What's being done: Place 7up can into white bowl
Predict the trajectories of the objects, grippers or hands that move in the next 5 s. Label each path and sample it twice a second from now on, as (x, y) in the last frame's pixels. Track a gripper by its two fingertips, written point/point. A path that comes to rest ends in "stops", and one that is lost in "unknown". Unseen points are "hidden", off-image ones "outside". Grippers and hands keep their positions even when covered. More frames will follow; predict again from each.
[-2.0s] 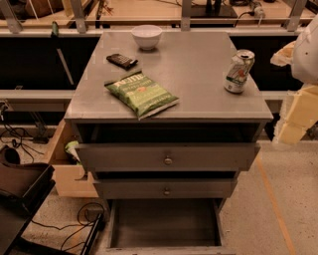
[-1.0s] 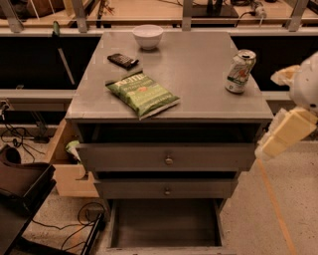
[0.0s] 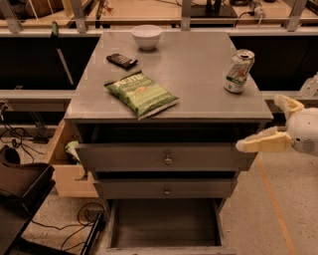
7up can: (239, 71) (239, 71) (239, 71) (239, 71) (239, 71) (239, 71) (239, 71) (239, 69) (237, 69) (235, 63) (234, 46)
robot gripper: (238, 146)/(277, 99) (240, 133)/(287, 93) (242, 121)/(296, 86) (240, 104)/(293, 75) (244, 85)/(295, 62) (237, 74)/(280, 57) (222, 68)/(250, 56) (224, 65)/(240, 58) (223, 64)/(238, 57) (222, 58)/(237, 51) (219, 40)/(235, 33)

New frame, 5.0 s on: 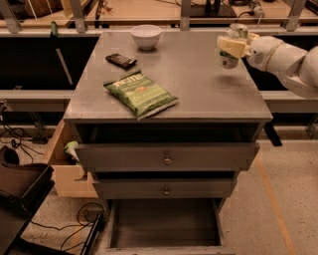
7up can: (234, 46) (206, 46) (185, 49) (186, 45) (188, 36) (187, 28) (185, 26) (173, 21) (162, 15) (153, 16) (152, 15)
robot gripper: (219, 40)/(235, 33) (194, 41)/(207, 34) (174, 44)/(185, 38) (174, 41)/(185, 35) (176, 34)/(187, 28) (175, 27)/(186, 21) (172, 25)/(183, 19) (161, 20)/(173, 13) (150, 15)/(162, 8) (141, 15)/(153, 8) (140, 15)/(153, 8)

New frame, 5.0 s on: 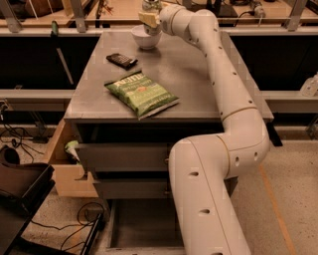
7up can: (152, 15) (149, 16) (146, 16) (146, 16) (149, 13) (153, 11) (154, 11) (146, 11) (144, 12) (144, 14) (145, 20)
robot gripper: (140, 15)/(153, 8) (137, 16)/(150, 8) (134, 16)/(148, 9) (134, 16)/(147, 8) (137, 13)/(152, 6) (141, 11)/(157, 4) (142, 10)/(158, 4) (134, 10)/(151, 4) (132, 10)/(149, 4) (131, 11)/(150, 4) (129, 12)/(155, 1)

